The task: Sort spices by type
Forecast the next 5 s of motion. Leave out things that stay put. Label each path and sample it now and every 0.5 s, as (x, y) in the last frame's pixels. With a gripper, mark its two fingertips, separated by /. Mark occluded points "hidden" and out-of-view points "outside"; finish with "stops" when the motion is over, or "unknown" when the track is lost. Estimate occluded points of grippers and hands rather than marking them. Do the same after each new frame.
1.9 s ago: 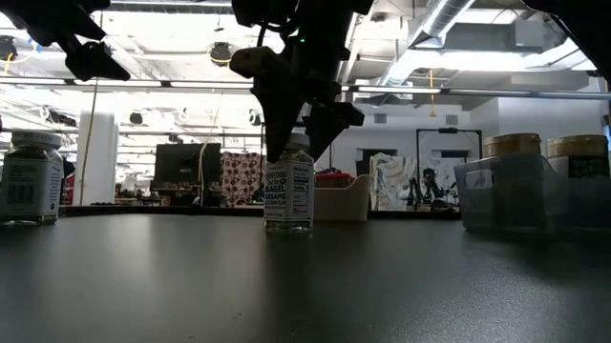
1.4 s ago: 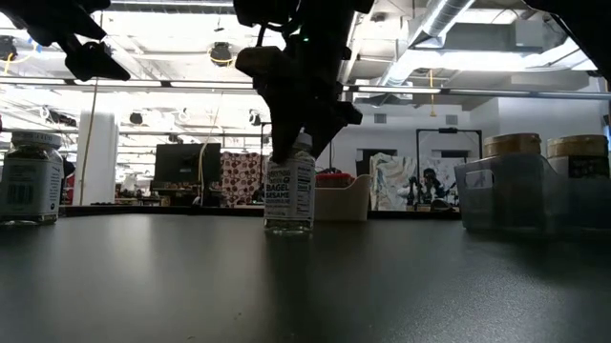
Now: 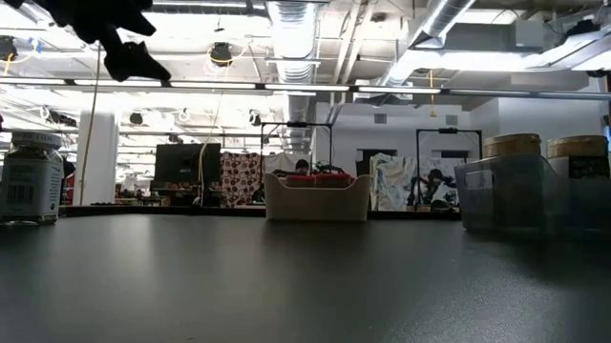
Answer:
robot's left gripper: (169, 75)/(153, 36) (169, 73)/(156, 30) (169, 73)/(156, 30) (169, 73)/(157, 30) (170, 74)/(158, 32) (170, 74)/(160, 33) (170, 74)/(160, 33) (170, 74)/(159, 33) (170, 74)/(160, 33) (172, 76)/(164, 38) (160, 94)/(157, 64)
robot's right gripper: outside outside outside outside outside outside outside outside outside outside outside/(578, 4)

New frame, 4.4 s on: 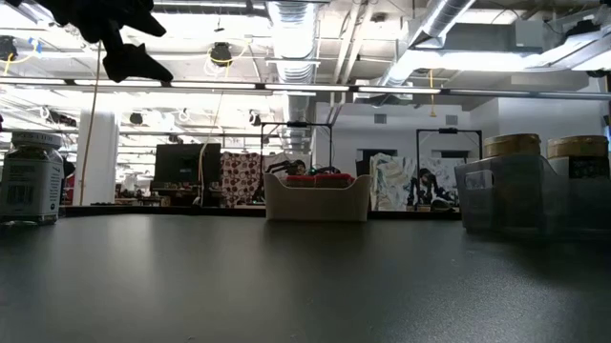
glass seasoning jar with white lid: (32, 178) (32, 178) (32, 178) (32, 178) (32, 178) (32, 178) (32, 179) (47, 169) (88, 146) (175, 141) (199, 151)
robot's left gripper: (172, 76)/(163, 37) (167, 86)/(161, 52) (121, 132)/(123, 113) (97, 139)/(88, 131) (55, 145)/(21, 133) (46, 161)/(12, 153) (41, 169)/(15, 165) (30, 169)/(25, 168) (57, 143)/(80, 138) (144, 138)/(186, 132) (165, 148)/(211, 142)
robot's right gripper: outside outside (406, 3)/(452, 45) (312, 40)/(357, 79) (286, 33)/(329, 76) (285, 32)/(328, 75) (284, 30)/(326, 73) (285, 31)/(325, 72) (326, 49)/(355, 83) (410, 63)/(416, 88) (457, 46)/(447, 77)

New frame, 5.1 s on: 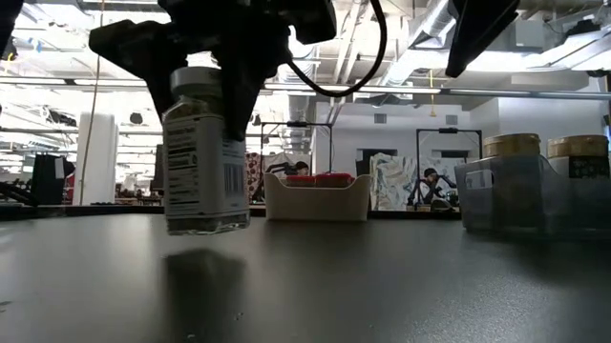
glass seasoning jar with white lid: (203, 152) (205, 167) (205, 167) (205, 167) (205, 167) (205, 167) (205, 167) (205, 167) (196, 166) (199, 157) (243, 117)
robot's left gripper: (168, 148)/(215, 143) (166, 150)/(230, 143) (155, 117)/(222, 98) (198, 50)/(199, 12) (158, 66)/(113, 28) (77, 81)/outside (72, 84)/outside (72, 84)/outside (72, 83)/outside (70, 88)/outside (70, 88)/outside
robot's right gripper: (462, 44)/(449, 76) (468, 44)/(452, 75) (462, 45)/(449, 76) (409, 30)/(418, 72) (332, 25)/(385, 72) (232, 45)/(316, 79) (189, 53)/(271, 95) (197, 72)/(277, 107) (157, 110)/(239, 150) (163, 119)/(234, 152) (190, 101)/(261, 129)

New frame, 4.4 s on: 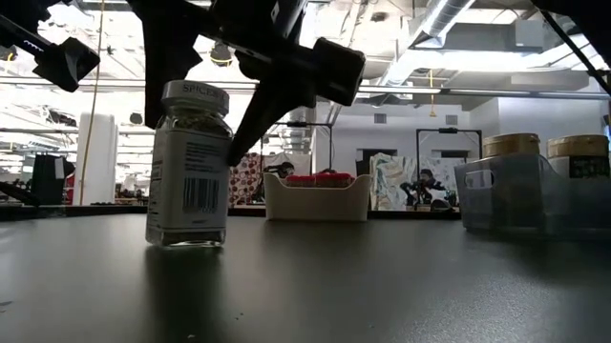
glass seasoning jar with white lid: (190, 165) (235, 125) (283, 96) (350, 112) (416, 128) (455, 144) (453, 160) (450, 167) stops
robot's left gripper: (70, 88)/outside (70, 88)/outside (70, 88)/outside (81, 92)/(18, 52) (78, 96)/(24, 53) (80, 95)/(22, 54) (80, 95)/(21, 55) stops
robot's right gripper: (161, 120)/(238, 156) (178, 108)/(248, 137) (279, 23)/(323, 66) outside/(388, 36) (508, 94)/(420, 120) (498, 86)/(407, 116) (509, 93)/(424, 122) (510, 89)/(407, 127) outside/(361, 59) outside/(395, 55) (429, 44)/(412, 84)

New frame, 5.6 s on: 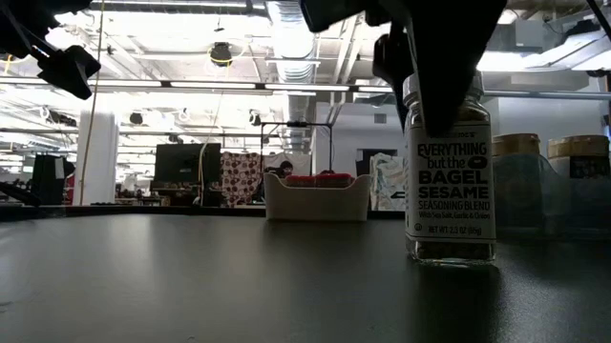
glass seasoning jar with white lid: (449, 167) (449, 167) (482, 69) (582, 8) hidden hidden hidden hidden hidden hidden hidden
robot's left gripper: (85, 95)/(25, 60) (86, 95)/(26, 61) (92, 95)/(34, 65) (91, 95)/(35, 63) (91, 95)/(36, 62) stops
robot's right gripper: (440, 128)/(418, 143) (449, 152)/(429, 159) (487, 67)/(465, 86) outside outside outside outside outside outside outside outside

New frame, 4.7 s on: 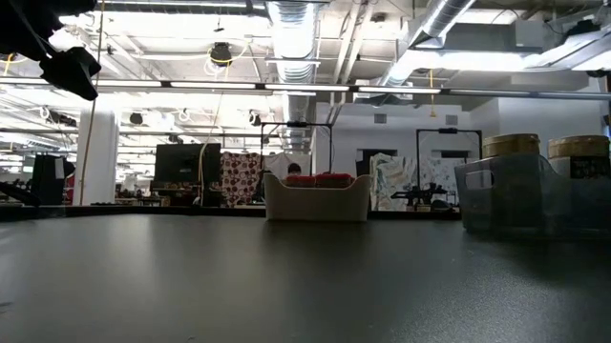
robot's left gripper: (92, 96)/(41, 63) (92, 96)/(41, 63) (92, 96)/(41, 63) (92, 96)/(41, 63) (92, 96)/(41, 62) (91, 95)/(40, 60) (101, 81)/(42, 49) outside (181, 68)/(158, 45) (165, 72)/(144, 47) (161, 107)/(140, 88)
robot's right gripper: outside outside outside outside outside outside (293, 56)/(311, 81) (363, 56)/(366, 82) (419, 49)/(413, 74) (453, 33)/(439, 63) (462, 35)/(447, 66)

